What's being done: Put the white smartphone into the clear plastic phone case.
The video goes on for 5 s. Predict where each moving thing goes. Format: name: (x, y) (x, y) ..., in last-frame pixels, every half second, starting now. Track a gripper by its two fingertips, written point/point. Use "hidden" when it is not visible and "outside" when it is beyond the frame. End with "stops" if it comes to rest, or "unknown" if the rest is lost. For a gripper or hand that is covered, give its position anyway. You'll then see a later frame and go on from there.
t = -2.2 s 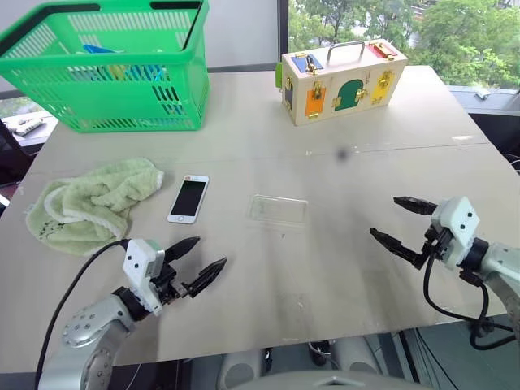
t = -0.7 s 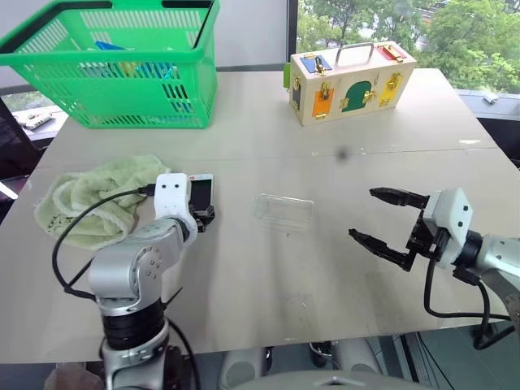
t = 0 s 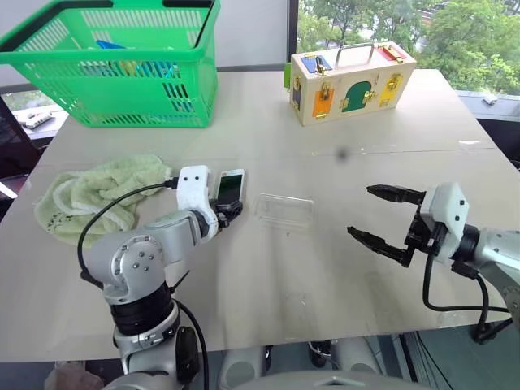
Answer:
white smartphone: (229, 193) (303, 186) (345, 206) (354, 220) (354, 220) (354, 220) (353, 217) (361, 214) (373, 204) (381, 200) (384, 200)
left gripper: (214, 203)/(241, 205) (283, 190)/(305, 206) (324, 199)/(340, 225) (335, 194)/(347, 226) (297, 201)/(308, 238) (267, 213)/(275, 255) (267, 216)/(276, 260) (257, 212)/(270, 253) (255, 204)/(271, 242) (255, 201)/(273, 238) (255, 199)/(273, 235)
right gripper: (366, 188)/(347, 228) (376, 201)/(355, 237) (395, 220)/(371, 253) (400, 225)/(376, 258) (386, 212)/(372, 247) (371, 201)/(368, 237) (360, 198)/(362, 230) (372, 205)/(366, 229) (383, 194)/(368, 217) (391, 195)/(369, 208) (395, 189)/(369, 204)

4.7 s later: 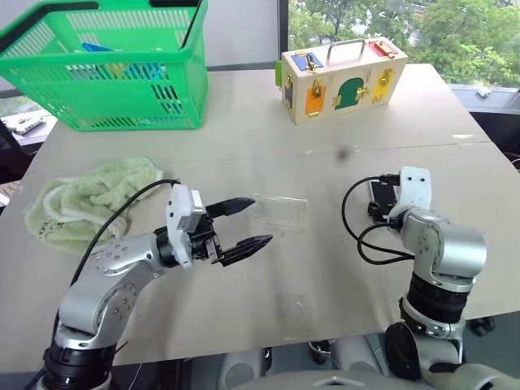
white smartphone: (384, 200) (384, 200) (385, 200) (388, 201) (389, 201) (391, 202) (380, 200) (378, 199) (371, 194) stops
right gripper: (396, 199)/(370, 206) (395, 183)/(369, 203) (410, 181)/(386, 209) (422, 188)/(398, 213) (426, 193)/(404, 216) (427, 198)/(410, 219) (369, 192)/(353, 221) (374, 186)/(371, 222) (362, 184)/(374, 217) (379, 172)/(379, 202) (417, 153)/(396, 176)

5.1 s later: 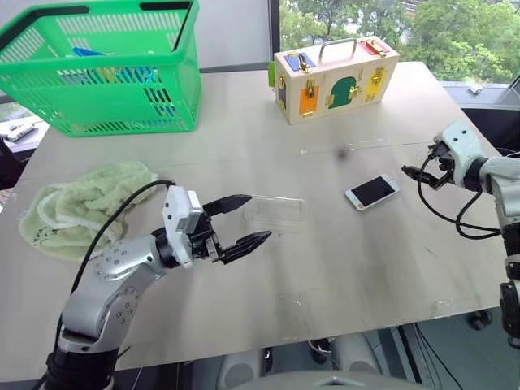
white smartphone: (372, 192) (362, 197) (351, 202) (354, 203) (361, 205) (363, 218) (362, 236) (366, 239) stops
clear plastic phone case: (274, 210) (274, 210) (274, 210) (276, 210) (281, 211) (282, 211) (282, 211) (281, 212) (276, 214) (268, 218) (264, 225)
left gripper: (252, 196)/(271, 232) (252, 198)/(272, 234) (253, 201)/(272, 236) (253, 196)/(272, 232) (251, 197)/(271, 232) (250, 198)/(268, 233) (249, 200)/(264, 235) (268, 196)/(276, 230) (272, 207)/(277, 230) (270, 223)/(272, 230) (245, 233)/(245, 237)
right gripper: (428, 147)/(401, 168) (409, 165)/(388, 188) (389, 182)/(375, 207) (361, 187)/(339, 206) (366, 192)/(347, 210) (365, 204)/(351, 227) (357, 220)/(353, 250) (369, 218)/(365, 252) (380, 215)/(369, 251) (377, 216)/(360, 255) (369, 218)/(353, 259)

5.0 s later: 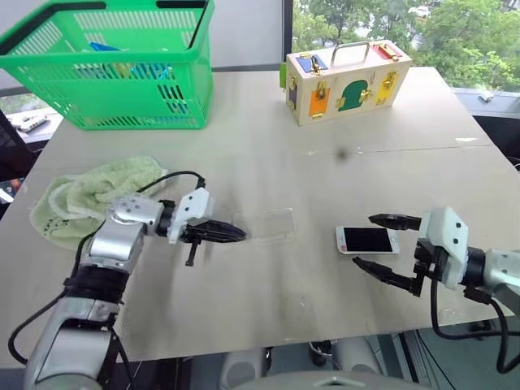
clear plastic phone case: (264, 225) (262, 226) (266, 225) (264, 224) (252, 233) (241, 213) (241, 216) (248, 216) (250, 209) (250, 223) (253, 220)
left gripper: (245, 233)/(245, 237) (252, 217)/(253, 253) (278, 213)/(298, 235) (284, 224)/(291, 235) (265, 242)/(266, 247) (252, 216)/(254, 230) (255, 208)/(266, 233) (266, 207)/(290, 225) (275, 223)/(278, 227) (242, 232)/(236, 247) (251, 220)/(264, 245)
right gripper: (369, 218)/(353, 259) (369, 219)/(353, 260) (370, 220)/(354, 260) (373, 220)/(357, 261) (375, 219)/(357, 259) (375, 222)/(357, 262) (373, 219)/(356, 261) (368, 211)/(353, 258) (366, 206)/(350, 253) (366, 210)/(349, 258) (367, 213)/(350, 259)

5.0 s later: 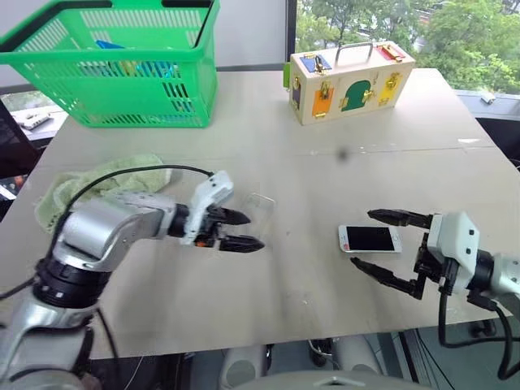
white smartphone: (370, 239) (366, 237) (369, 239) (366, 239) (366, 239) (366, 237) (367, 236) (379, 234) (392, 232) (392, 227) (373, 222)
clear plastic phone case: (253, 220) (250, 222) (258, 223) (286, 234) (286, 234) (286, 233) (288, 233) (306, 231) (324, 230) (334, 228) (336, 227)
left gripper: (251, 220)/(264, 245) (262, 223)/(265, 227) (258, 234)/(259, 240) (295, 239)/(295, 254) (273, 208)/(282, 245) (265, 214)/(271, 253) (268, 218)/(271, 257) (291, 225)/(293, 250) (313, 233)/(315, 244) (328, 227)/(331, 241) (283, 200)/(296, 234)
right gripper: (367, 213)/(350, 259) (370, 216)/(355, 263) (373, 216)/(355, 262) (368, 219)/(359, 261) (364, 221)/(361, 258) (359, 221)/(357, 256) (361, 223)/(361, 251) (375, 220)/(371, 249) (389, 217)/(382, 247) (388, 211)/(382, 243) (367, 207)/(364, 236)

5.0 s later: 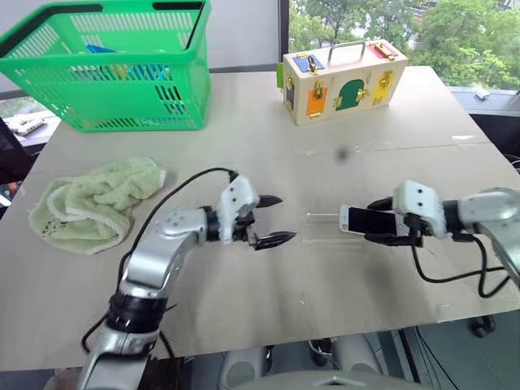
white smartphone: (373, 222) (344, 223) (344, 224) (343, 225) (342, 227) (340, 223) (343, 226) stops
left gripper: (283, 200)/(296, 234) (252, 222)/(260, 262) (257, 224)/(266, 264) (261, 226)/(272, 266) (265, 223)/(275, 263) (266, 221)/(278, 261) (267, 219)/(279, 259) (265, 219)/(277, 258) (269, 217)/(282, 254) (281, 222)/(292, 249) (298, 234)/(298, 237)
right gripper: (367, 207)/(364, 236) (339, 207)/(340, 236) (338, 209)/(339, 238) (336, 211)/(338, 240) (336, 212)/(337, 241) (335, 209)/(335, 238) (337, 207)/(336, 242) (318, 212)/(319, 217) (326, 210)/(327, 214) (354, 211)/(355, 215) (385, 219)/(385, 223)

